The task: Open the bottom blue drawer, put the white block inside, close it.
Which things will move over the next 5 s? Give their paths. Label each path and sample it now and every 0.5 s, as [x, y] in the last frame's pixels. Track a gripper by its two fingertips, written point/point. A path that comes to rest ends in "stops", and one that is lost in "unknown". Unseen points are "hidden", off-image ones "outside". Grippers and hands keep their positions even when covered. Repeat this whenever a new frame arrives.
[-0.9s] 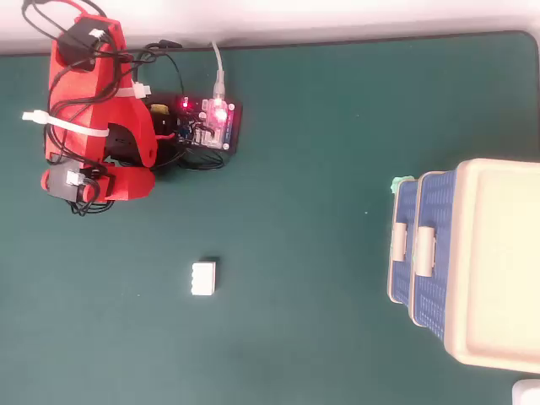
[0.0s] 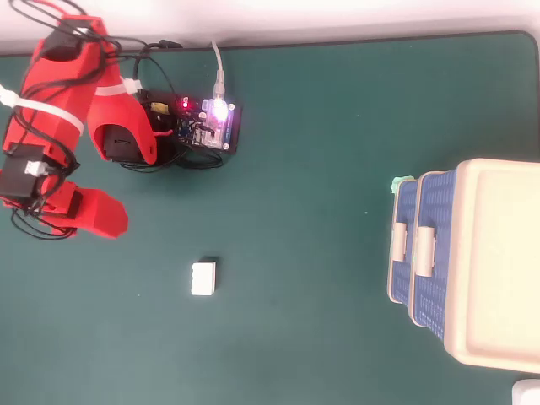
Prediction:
blue drawer with cream handle: [453, 248] [453, 248] [453, 248] [453, 248] [453, 248] [388, 239] [370, 236] [367, 235] stops
gripper: [83, 246]/[116, 246] [257, 220]/[278, 220] [346, 228]/[356, 220] [401, 244]/[408, 235] [412, 240]/[415, 238] [341, 237]/[343, 237] [271, 237]/[279, 237] [198, 275]/[224, 274] [191, 303]/[216, 302] [196, 296]/[220, 295] [208, 298]/[221, 297]

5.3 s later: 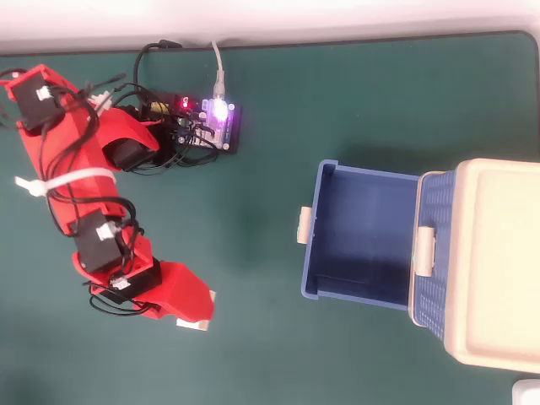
white block: [196, 310] [299, 258] [335, 235] [334, 234] [368, 239] [408, 244] hidden hidden hidden hidden hidden
blue drawer with cream handle: [365, 235] [365, 235] [365, 235] [368, 236] [398, 241] [439, 247] [453, 248] stops
gripper: [204, 329]/[219, 328] [347, 256]/[364, 257] [327, 242]/[355, 243] [287, 231]/[315, 228] [314, 240]/[341, 238] [389, 243]/[415, 238] [317, 273]/[350, 272] [114, 232]/[142, 233] [124, 195]/[150, 195] stops

